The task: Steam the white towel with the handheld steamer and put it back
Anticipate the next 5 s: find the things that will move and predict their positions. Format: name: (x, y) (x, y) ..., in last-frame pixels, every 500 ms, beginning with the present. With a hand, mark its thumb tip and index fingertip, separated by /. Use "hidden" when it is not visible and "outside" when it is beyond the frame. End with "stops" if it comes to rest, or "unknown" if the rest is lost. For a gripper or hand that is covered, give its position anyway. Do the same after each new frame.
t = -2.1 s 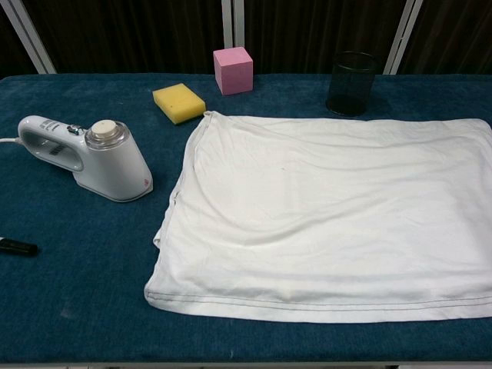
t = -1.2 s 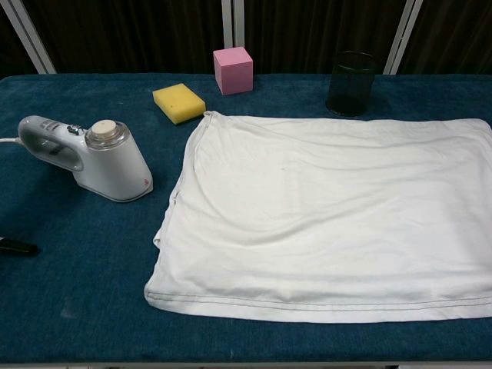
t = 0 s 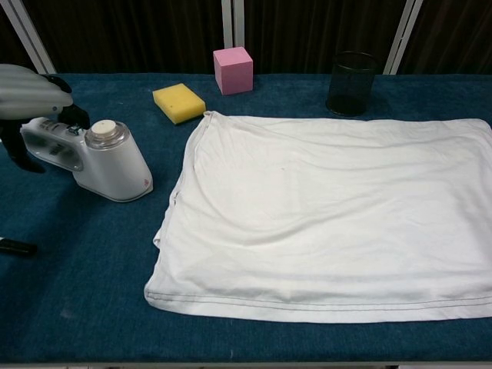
white handheld steamer: (92, 158) (91, 160) (89, 166) (85, 168) (86, 147) (149, 113) (235, 143) (253, 161) (229, 131) (210, 116) (236, 151)
left robot hand: (44, 171)/(87, 128) (50, 176)/(87, 136) (61, 178)/(78, 151) (64, 178)/(71, 156) (65, 155)/(68, 134) (132, 123)/(129, 100) (215, 146)/(224, 123) (237, 161)/(249, 138) (218, 132)/(221, 112) (200, 119)/(200, 97) (219, 151)/(228, 129)
right robot hand: outside outside outside outside outside (490, 198)/(442, 179) (490, 224)/(437, 216) (490, 229)/(442, 230) (490, 227)/(446, 226) (490, 223)/(445, 221) (490, 223)/(444, 221)

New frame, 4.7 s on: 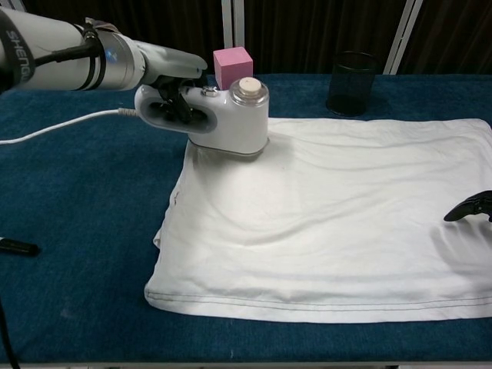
white handheld steamer: (211, 117) (253, 175) (214, 179) (168, 132) (174, 126) (218, 195) (206, 184) (189, 164) (147, 120) (97, 125) (92, 140)
left robot hand: (200, 118)/(201, 97) (231, 172)/(247, 150) (198, 177)/(208, 154) (153, 135)/(157, 113) (158, 128)/(161, 106) (197, 189)/(211, 166) (187, 180)/(200, 157) (172, 162)/(183, 140) (133, 123)/(133, 102) (82, 130)/(79, 108) (75, 137)/(76, 111)
right robot hand: (490, 221)/(444, 220) (490, 224)/(444, 222) (489, 222)/(442, 221) (490, 221)/(443, 218) (488, 219)/(441, 217) (490, 221)/(443, 219) (490, 220)/(444, 218) (490, 218)/(446, 216) (490, 208)/(455, 201) (490, 177)/(480, 155) outside

